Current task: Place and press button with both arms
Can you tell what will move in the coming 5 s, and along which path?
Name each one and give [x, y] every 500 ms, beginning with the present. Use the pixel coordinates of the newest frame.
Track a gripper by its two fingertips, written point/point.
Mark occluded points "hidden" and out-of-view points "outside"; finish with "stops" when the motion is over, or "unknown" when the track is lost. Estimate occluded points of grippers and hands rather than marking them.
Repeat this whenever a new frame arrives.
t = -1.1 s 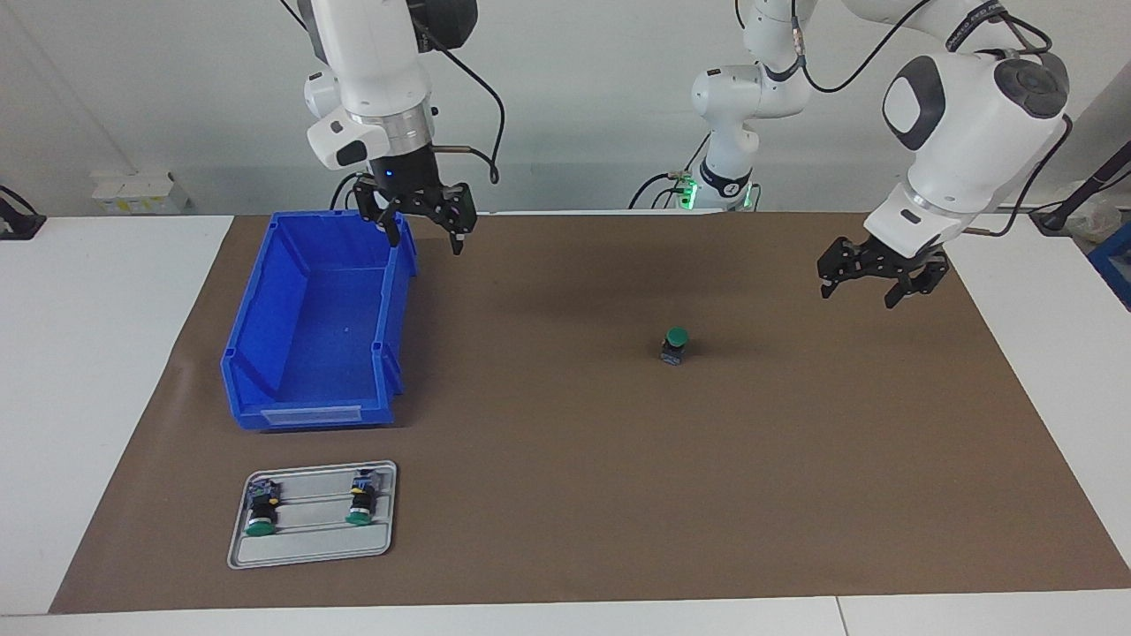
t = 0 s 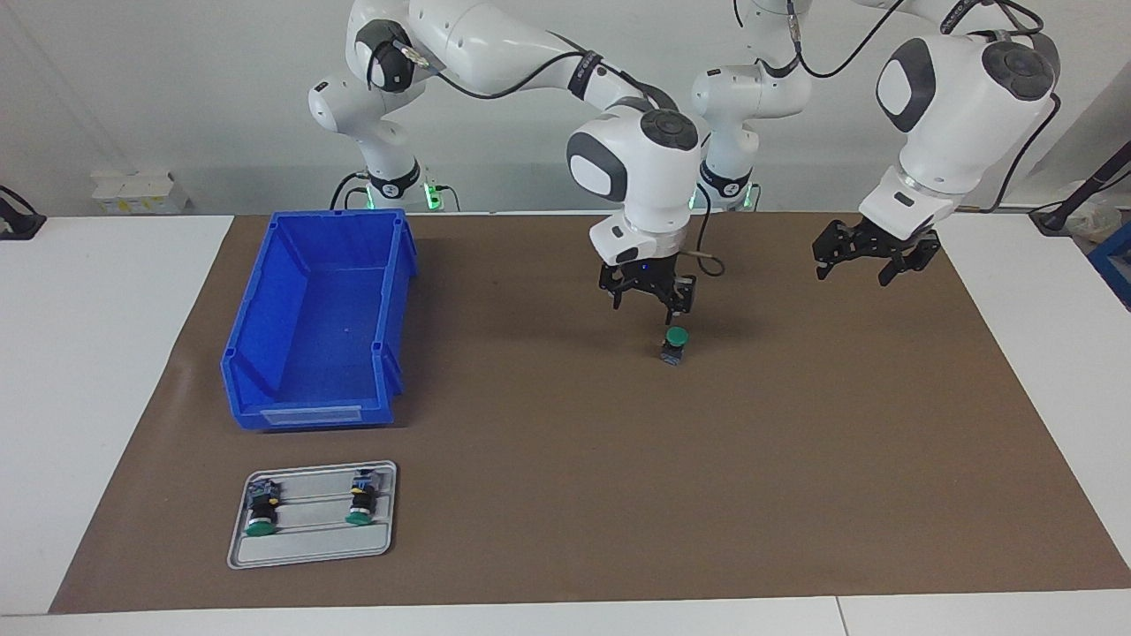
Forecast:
green push button: [675, 345] [675, 345] [675, 345] [675, 345] [669, 344] [605, 336] [530, 325] [398, 311] [324, 333] [315, 368] [323, 381]
robot's right gripper: [618, 307]/[665, 321] [652, 330]/[697, 344] [653, 331]/[696, 344] [657, 336]/[690, 346] [666, 338]/[687, 343] [639, 336]/[661, 344] [519, 313]/[541, 321] [377, 295]/[402, 300] [308, 325]/[334, 326] [300, 363]/[324, 362] [310, 378]/[333, 377]

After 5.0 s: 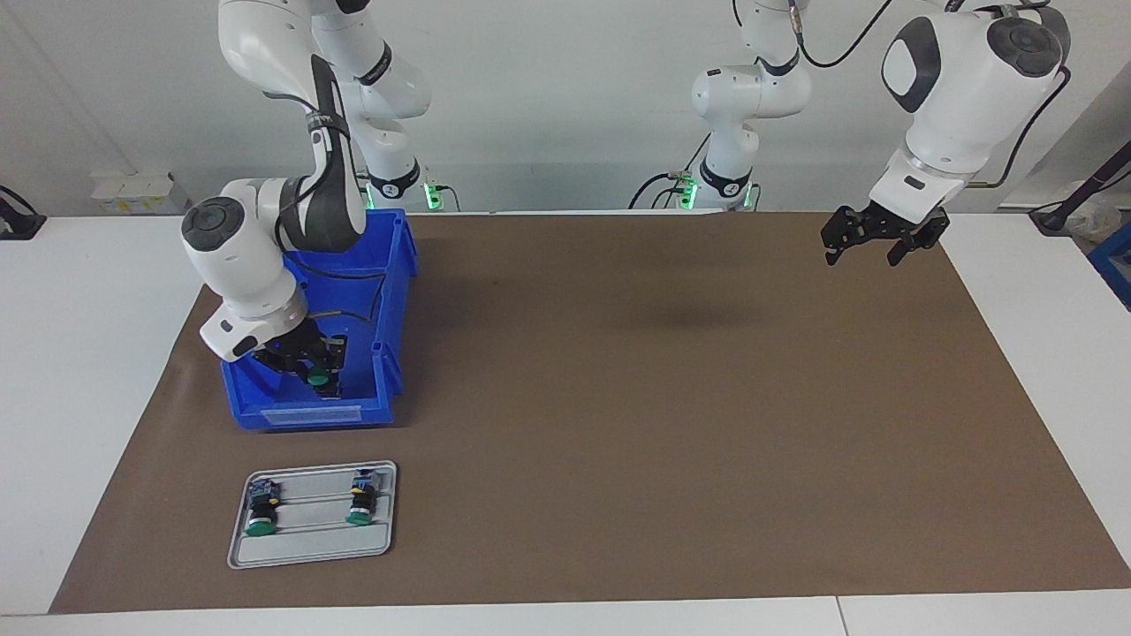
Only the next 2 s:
robot's right gripper: [310, 379]/[333, 377] [316, 382]/[339, 380] [296, 374]/[347, 373] [286, 312]/[343, 314] [255, 267]/[319, 269]

